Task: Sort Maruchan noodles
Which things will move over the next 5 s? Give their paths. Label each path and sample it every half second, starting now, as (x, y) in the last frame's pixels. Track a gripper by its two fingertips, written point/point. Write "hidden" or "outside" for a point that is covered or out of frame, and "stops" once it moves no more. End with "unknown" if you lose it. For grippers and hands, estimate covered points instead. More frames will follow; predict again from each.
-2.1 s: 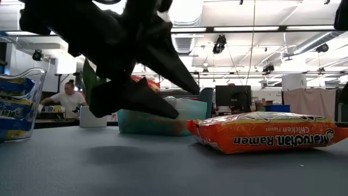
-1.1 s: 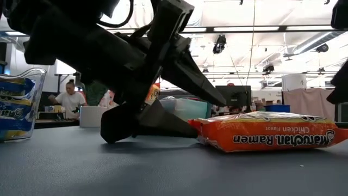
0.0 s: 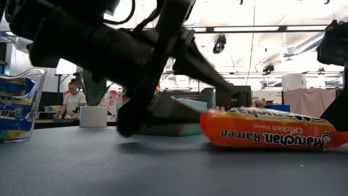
orange Maruchan ramen packet: (273, 129) (269, 132) (269, 132) (269, 132) (269, 133) (268, 132) (268, 131) (267, 131) (266, 130) stops
robot's left gripper: (208, 121)/(229, 94) (219, 103)/(240, 77) (233, 93)/(249, 76) (231, 108)/(231, 107) (217, 121)/(217, 121) (213, 145)/(213, 145) (211, 159)/(211, 159) (210, 161)/(210, 161) (210, 160)/(210, 160) (207, 163)/(207, 163) (205, 178)/(205, 178)
robot's right gripper: (309, 136)/(312, 140) (310, 136)/(312, 140) (319, 114)/(320, 121) (314, 99)/(314, 108) (302, 102)/(304, 110) (291, 89)/(297, 102) (291, 96)/(303, 115) (277, 110)/(285, 129) (262, 105)/(268, 129) (259, 106)/(262, 123) (260, 101)/(263, 126)

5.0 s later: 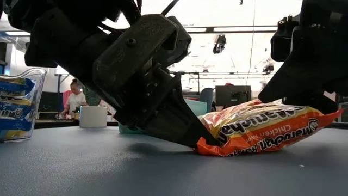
orange Maruchan ramen packet: (264, 128) (262, 128) (259, 126) (248, 117) (240, 104) (233, 106) (231, 108) (229, 108) (226, 106) stops
robot's left gripper: (205, 178)/(205, 178) (207, 176)/(207, 176) (210, 171)/(210, 171) (207, 149)/(209, 150) (199, 145)/(204, 146) (196, 143)/(206, 144) (197, 141)/(207, 143) (190, 136)/(198, 137) (162, 92)/(159, 88) (183, 51)/(183, 39) (203, 85)/(207, 78)
robot's right gripper: (260, 101)/(263, 126) (257, 103)/(258, 124) (256, 108)/(259, 123) (252, 98)/(252, 112) (241, 67)/(239, 86) (232, 72)/(236, 92) (226, 82)/(232, 98) (228, 85)/(231, 95) (233, 80)/(234, 88) stops

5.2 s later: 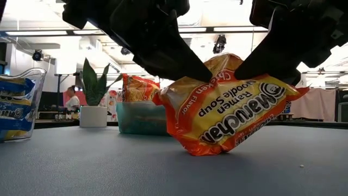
orange Maruchan ramen packet: (223, 104) (212, 86) (201, 68) (190, 51) (182, 62) (175, 73) (169, 82) (164, 88) (162, 93) stops
robot's left gripper: (206, 83)/(210, 77) (208, 80)/(211, 76) (206, 70)/(208, 64) (183, 35)/(187, 30) (159, 52)/(162, 50) (168, 48)/(172, 44) (167, 63)/(173, 60) (160, 63)/(167, 63) (152, 63)/(151, 66) (156, 80)/(157, 81) (163, 64)/(163, 64)
robot's right gripper: (236, 80)/(235, 87) (237, 76)/(235, 91) (248, 30)/(246, 53) outside/(267, 18) outside/(264, 22) outside/(264, 24) (271, 3)/(265, 26) (269, 4)/(264, 27) (267, 5)/(263, 26) stops

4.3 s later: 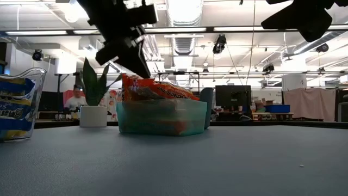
robot's left gripper: (149, 75)/(148, 76) (166, 75)/(166, 76) (158, 76)/(158, 77) (157, 79)/(157, 80) outside outside (88, 7)/(88, 7) (83, 24)/(83, 23) (77, 27)/(77, 27) (80, 33)/(80, 33) (84, 50)/(84, 50)
robot's right gripper: (266, 5)/(262, 26) (265, 6)/(262, 26) (265, 6)/(262, 26) (263, 7)/(260, 26) (264, 21)/(260, 31) (242, 28)/(240, 36) outside/(226, 5) (247, 13)/(239, 26) (263, 11)/(253, 23) (275, 16)/(264, 28) (284, 20)/(272, 31)

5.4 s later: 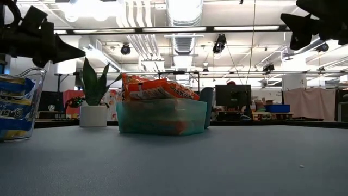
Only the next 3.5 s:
robot's right gripper: (291, 15)/(278, 25) (277, 29)/(271, 36) (271, 54)/(269, 59) stops

